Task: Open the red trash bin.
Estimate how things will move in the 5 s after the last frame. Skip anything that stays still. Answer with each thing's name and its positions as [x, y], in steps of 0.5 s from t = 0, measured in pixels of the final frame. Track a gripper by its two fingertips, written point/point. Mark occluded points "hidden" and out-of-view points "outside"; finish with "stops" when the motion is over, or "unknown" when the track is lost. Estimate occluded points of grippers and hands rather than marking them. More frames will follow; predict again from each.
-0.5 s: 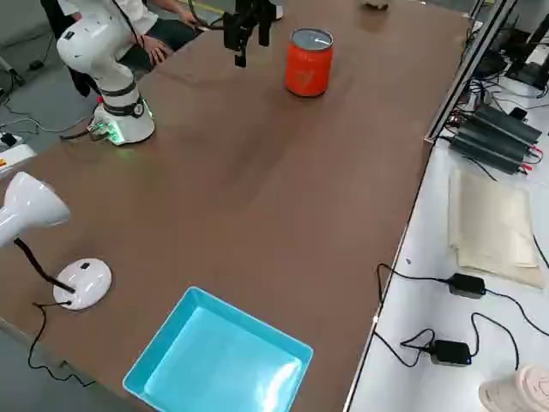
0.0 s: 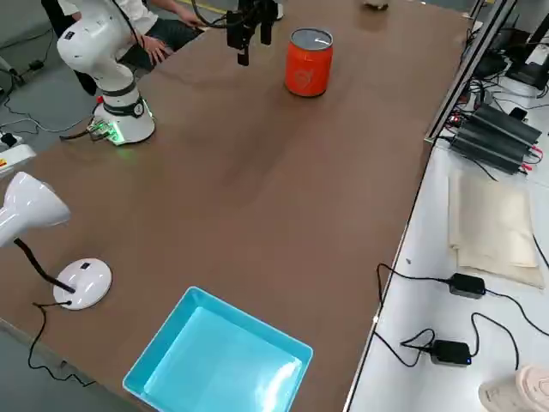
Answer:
black robot gripper: [244, 64]/[266, 44] [259, 48]/[276, 33] [275, 32]/[286, 23] [289, 17]/[300, 14] [299, 7]/[327, 12] [305, 14]/[330, 19] [308, 23]/[327, 26] [307, 31]/[326, 30] [307, 37]/[325, 31] [308, 42]/[325, 32] [311, 40]/[326, 30]

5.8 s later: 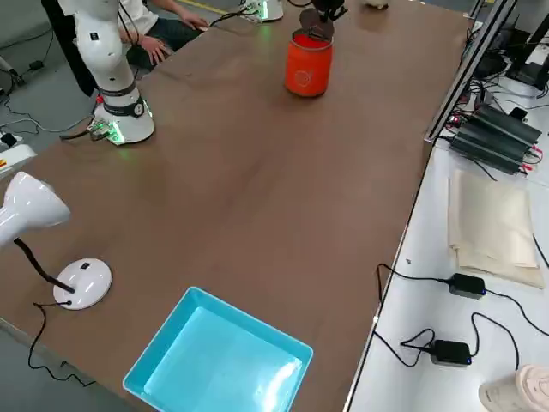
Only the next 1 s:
black robot gripper: [323, 22]/[330, 19] [292, 39]/[305, 31] [261, 57]/[280, 42]

